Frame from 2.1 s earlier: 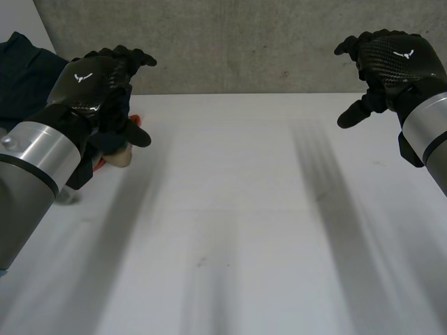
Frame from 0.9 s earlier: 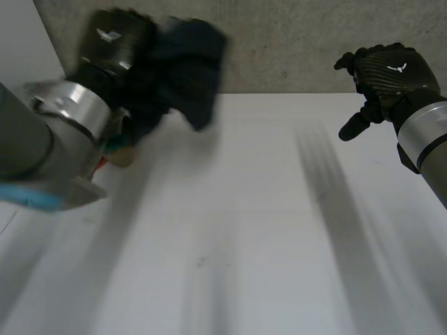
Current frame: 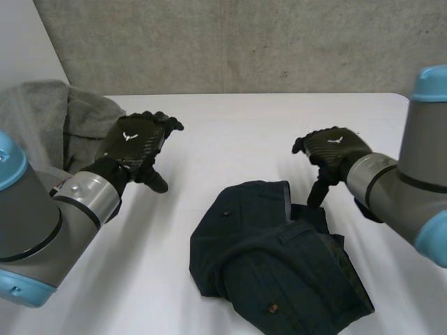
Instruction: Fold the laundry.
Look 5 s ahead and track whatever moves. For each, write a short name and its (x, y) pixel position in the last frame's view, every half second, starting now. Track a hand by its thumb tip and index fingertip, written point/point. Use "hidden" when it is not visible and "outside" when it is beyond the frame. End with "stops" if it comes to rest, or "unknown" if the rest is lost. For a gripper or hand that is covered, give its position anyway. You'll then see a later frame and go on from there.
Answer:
dark navy shorts: (279, 258) (279, 258) (277, 230) (288, 173) (286, 99) (250, 103) (213, 107) (205, 174) (208, 181) (224, 148) (247, 84)
left robot hand: (164, 189)/(182, 128) (170, 198)/(187, 137) (198, 187)/(215, 137) (200, 115)/(211, 88) (163, 35)/(171, 18) (166, 69)/(173, 50) (169, 103)/(176, 81) (165, 187)/(179, 152) (168, 178)/(185, 136) (160, 136)/(172, 114) (127, 58)/(138, 31)
right robot hand: (312, 204)/(294, 151) (267, 192)/(254, 174) (262, 121)/(248, 101) (283, 65)/(268, 52) (313, 14)/(299, 11) (301, 48)/(288, 38) (289, 82)/(277, 64) (295, 194)/(278, 159) (301, 213)/(285, 169) (321, 146)/(308, 123) (355, 34)/(340, 13)

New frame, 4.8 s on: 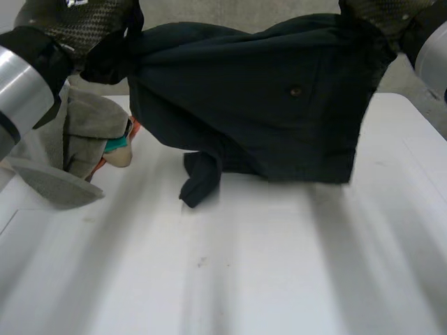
dark navy shorts: (251, 101) (241, 59) (227, 126) (234, 248) (234, 234) (243, 199) (251, 164) (251, 68) (230, 162) (234, 239) (234, 239)
left robot hand: (126, 66)/(138, 38) (129, 45)/(138, 20) (156, 134)/(164, 110) (158, 332)/(168, 313) (152, 274)/(168, 248) (138, 211)/(151, 187) (124, 148)/(135, 126) outside (150, 209)/(160, 191) (122, 290)/(168, 227) (192, 174)/(205, 148)
right robot hand: (363, 40)/(346, 17) (342, 25)/(330, 7) (297, 115)/(286, 94) (325, 278)/(312, 264) (320, 248)/(306, 230) (329, 180)/(315, 162) (339, 113)/(323, 94) outside (305, 190)/(292, 173) (325, 276)/(312, 260) (323, 267)/(309, 250)

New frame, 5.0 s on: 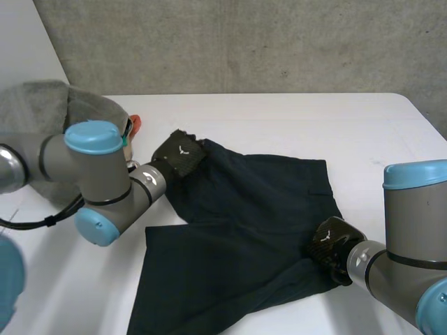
dark navy shorts: (234, 239) (234, 239) (234, 239) (234, 239) (234, 239) (245, 218) (255, 193) (257, 198) (267, 202) (247, 207) (241, 208)
left robot hand: (192, 174)/(205, 148) (162, 189)/(169, 173) (155, 225)/(162, 211) (164, 274)/(172, 257) (173, 323)/(183, 303) (183, 196)/(197, 170) (208, 142)/(221, 109) (205, 167)/(220, 116) (181, 181)/(203, 115) (195, 158)/(199, 81) (212, 206)/(226, 144)
right robot hand: (323, 267)/(309, 250) (321, 263)/(306, 247) (321, 261)/(306, 245) (322, 260)/(308, 243) (323, 258)/(310, 241) (325, 215)/(310, 196) (320, 163)/(308, 141) (332, 192)/(323, 163) (319, 174)/(305, 152) (249, 202)/(218, 134) (269, 215)/(246, 157)

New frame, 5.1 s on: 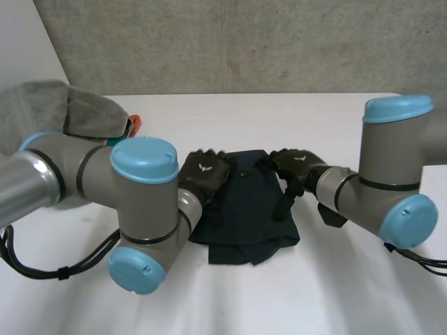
dark navy shorts: (241, 208) (241, 208) (241, 208) (332, 137) (404, 143) stops
grey towel: (56, 140) (56, 140) (56, 140) (56, 140) (56, 140) (56, 140) (63, 138) (167, 120) (224, 188) (232, 206) (231, 195)
left robot hand: (215, 220)/(233, 162) (218, 209)/(253, 142) (221, 199)/(274, 123) (234, 193)/(290, 109) (244, 192)/(302, 106) (148, 98)/(149, 18) (66, 108)/(62, 63) (164, 83)/(169, 46) (184, 149)/(196, 83) (217, 213)/(230, 163) (225, 186)/(235, 159)
right robot hand: (278, 216)/(258, 164) (281, 219)/(264, 179) (285, 222)/(269, 193) (367, 145)/(360, 122) (446, 159)/(446, 140) (385, 89)/(383, 23) (325, 189)/(296, 128) (325, 191)/(296, 127) (332, 195)/(305, 130) (334, 208)/(303, 147) (324, 198)/(289, 141)

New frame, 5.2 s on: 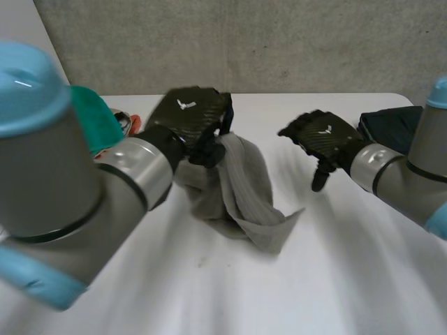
grey towel: (230, 188) (234, 186) (237, 183) (240, 176) (230, 149) (216, 134) (229, 166) (232, 181) (233, 120) (240, 138) (245, 157)
left robot hand: (219, 152)/(226, 133) (187, 144)/(193, 126) (155, 136)/(160, 119) (146, 93)/(150, 74) (131, 58)/(135, 39) (119, 84)/(123, 66) (127, 126)/(132, 109) (127, 142)/(133, 126) (71, 72)/(79, 52) (99, 83)/(104, 68) (120, 144)/(127, 128)
right robot hand: (316, 188)/(280, 133) (301, 191)/(273, 149) (286, 194)/(267, 164) (309, 185)/(270, 138) (300, 131)/(284, 102) (308, 152)/(297, 133) (315, 168)/(288, 130) (299, 169)/(282, 143) (389, 71)/(368, 48) (379, 85)/(362, 62) (360, 143)/(346, 124)

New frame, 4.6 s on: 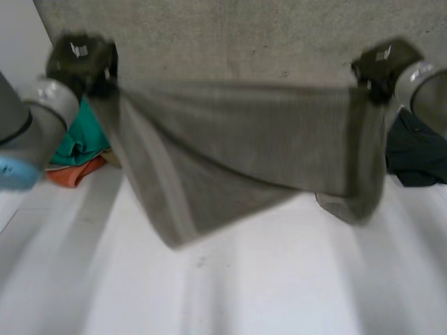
grey towel: (241, 147) (246, 160) (250, 180) (244, 207) (241, 42) (250, 187) (251, 204) (257, 193) (269, 197) (281, 200) (235, 201)
left robot hand: (109, 91)/(114, 77) (123, 157)/(131, 141) (131, 208)/(141, 189) (115, 174)/(128, 156) (77, 40)/(82, 21) (120, 229)/(131, 211) (127, 183)/(140, 163) (154, 162)/(173, 122) (147, 171)/(169, 122) (141, 180)/(165, 123) (142, 178)/(162, 112)
right robot hand: (370, 94)/(355, 72) (358, 155)/(343, 137) (352, 202)/(339, 187) (363, 169)/(351, 152) (398, 24)/(391, 3) (384, 208)/(370, 191) (375, 173)/(362, 155) (354, 144)/(345, 114) (375, 154)/(363, 128) (395, 164)/(381, 142) (214, 205)/(207, 185)

